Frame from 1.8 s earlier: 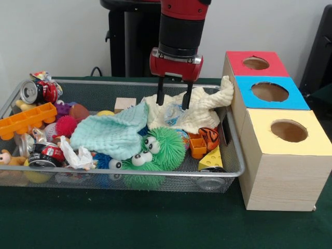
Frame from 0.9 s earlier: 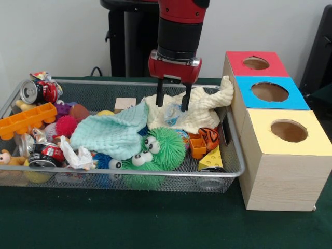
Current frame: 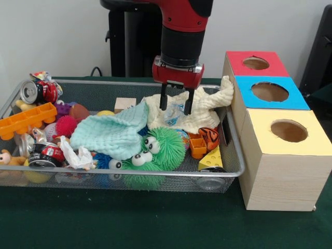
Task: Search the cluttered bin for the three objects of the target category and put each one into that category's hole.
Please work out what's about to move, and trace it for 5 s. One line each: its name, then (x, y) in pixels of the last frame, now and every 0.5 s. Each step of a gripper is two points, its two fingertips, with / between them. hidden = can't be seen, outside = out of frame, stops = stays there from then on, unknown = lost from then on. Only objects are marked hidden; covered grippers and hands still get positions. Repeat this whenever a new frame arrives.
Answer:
crushed clear plastic bottle: (175, 114) (175, 114) (174, 114) (171, 113) (171, 113) (171, 113) (170, 113) (170, 110) (172, 98) (182, 82) (204, 70)
gripper: (181, 113)/(163, 109) (181, 114)/(164, 111) (180, 117)/(162, 114) (175, 120)/(158, 117) (175, 121)/(158, 117) (175, 121)/(158, 117) (169, 119)/(164, 119) (169, 119)/(164, 118) (169, 107)/(164, 106) (177, 91)/(172, 90) (200, 77)/(195, 77)

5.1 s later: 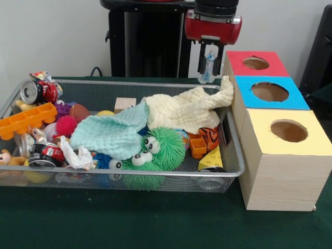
crushed clear plastic bottle: (209, 67) (221, 63) (227, 60) (236, 58) (254, 55) (259, 55) (255, 56) (254, 60) (258, 63) (262, 67) (266, 70)
gripper: (206, 74)/(201, 74) (221, 68)/(215, 67) (223, 67)/(218, 66) (236, 64)/(230, 64) (256, 62)/(251, 61) (261, 61)/(256, 61) (254, 62)/(249, 62) (254, 68)/(249, 67) (257, 71)/(252, 70) (262, 76)/(256, 75) (266, 79)/(260, 78)

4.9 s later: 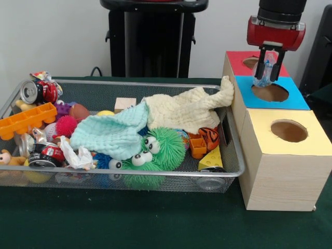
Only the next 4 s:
crushed clear plastic bottle: (265, 70) (267, 70) (270, 70) (274, 70) hidden hidden hidden hidden hidden
gripper: (265, 78)/(259, 78) (266, 79)/(260, 78) (271, 79)/(265, 78) (276, 78)/(270, 77) (279, 78)/(269, 77) (285, 79)/(264, 76) (284, 79)/(264, 76) (260, 77)/(239, 74) (203, 68)/(182, 64)

